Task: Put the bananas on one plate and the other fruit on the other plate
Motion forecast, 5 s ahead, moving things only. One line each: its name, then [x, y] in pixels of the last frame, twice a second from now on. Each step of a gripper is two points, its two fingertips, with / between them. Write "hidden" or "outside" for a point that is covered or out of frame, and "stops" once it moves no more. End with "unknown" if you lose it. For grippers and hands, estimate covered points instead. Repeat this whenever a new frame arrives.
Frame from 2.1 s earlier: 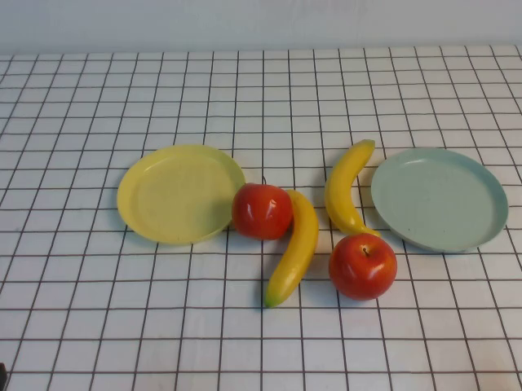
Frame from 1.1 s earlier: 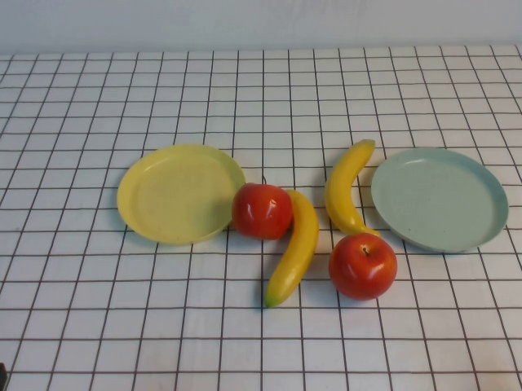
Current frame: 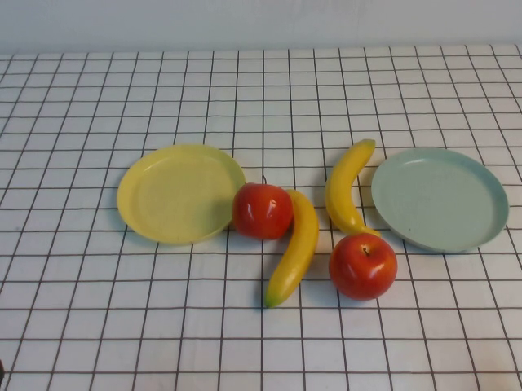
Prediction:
red apple: [262, 212] [262, 212] [262, 212] [262, 212] [262, 212] [262, 212] [262, 212] [263, 210] [226, 185] [180, 154] [151, 185]
robot's left gripper: outside outside outside [101, 170]/[155, 201] [220, 160]/[242, 214] [249, 181]/[255, 235] [255, 184]/[260, 237] [258, 184]/[262, 236] [259, 176]/[265, 220] [179, 115]/[212, 150] [131, 162]/[176, 182]

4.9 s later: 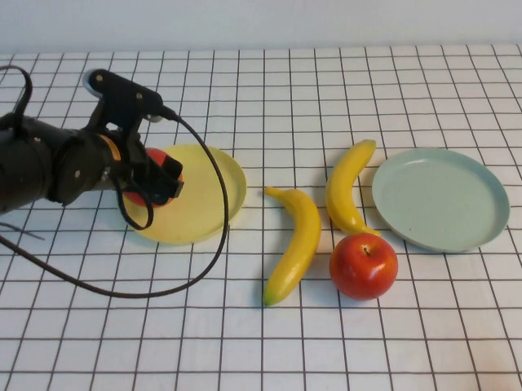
red apple: [153, 177] [147, 202] [147, 203] [147, 202] [146, 200] [147, 200] [146, 200] [146, 200] hidden [147, 201] [148, 202]
red apple: [363, 266] [363, 266] [363, 266] [363, 266] [363, 266] [362, 266] [361, 264] [352, 235] [300, 182] [206, 179] [219, 176]
robot's left gripper: [128, 153]/[174, 175] [148, 130]/[194, 158] [297, 175]/[340, 220] [345, 217]/[377, 271] [349, 225]/[380, 265] [355, 233]/[374, 254] [361, 244]/[366, 249] [370, 206]/[370, 207] [288, 132]/[288, 132] [203, 144]/[213, 148] [188, 111]/[219, 126]

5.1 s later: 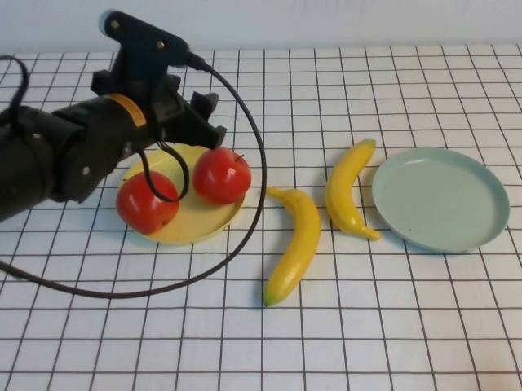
robot's left gripper: [181, 86]/[210, 100] [115, 135]/[115, 136] [70, 228]/[71, 228] [26, 286]/[26, 286] outside [1, 377]/[1, 377] stops
robot's right gripper: outside outside outside outside outside outside outside outside outside outside [474, 210]/[474, 210]

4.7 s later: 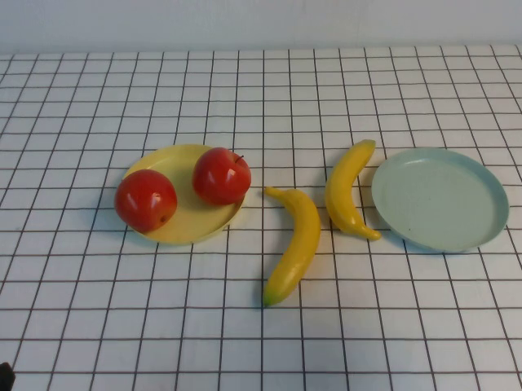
yellow banana: [345, 190] [345, 190] [345, 190] [345, 187] [359, 168] [425, 166] [426, 187] stops
yellow banana: [301, 243] [301, 243] [301, 243] [301, 243] [301, 243] [301, 243] [301, 243] [301, 243] [300, 244] [297, 244] [322, 224]
robot's right gripper: outside [397, 197]/[397, 197] [326, 194]/[358, 183] [324, 203]/[355, 194] [327, 183]/[348, 177] [410, 185]/[435, 180] [409, 206]/[434, 202] [356, 173]/[387, 167] [292, 238]/[324, 231] [287, 243]/[318, 240] [302, 234]/[324, 230]

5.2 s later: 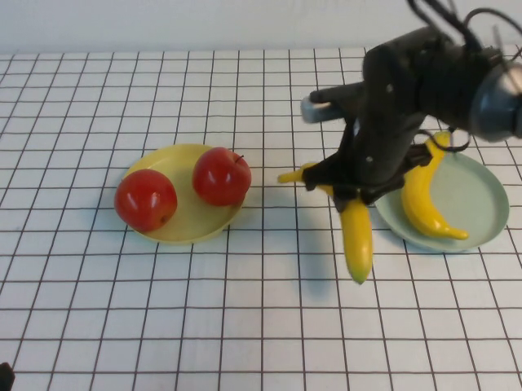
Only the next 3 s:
yellow banana: [423, 188] [423, 188] [412, 186] stops
yellow banana: [343, 212] [479, 173] [472, 180] stops
robot's right gripper: [340, 202]/[362, 198] [477, 167]/[501, 170] [470, 185]/[495, 190] [474, 140]/[503, 145] [506, 112]/[507, 112] outside outside

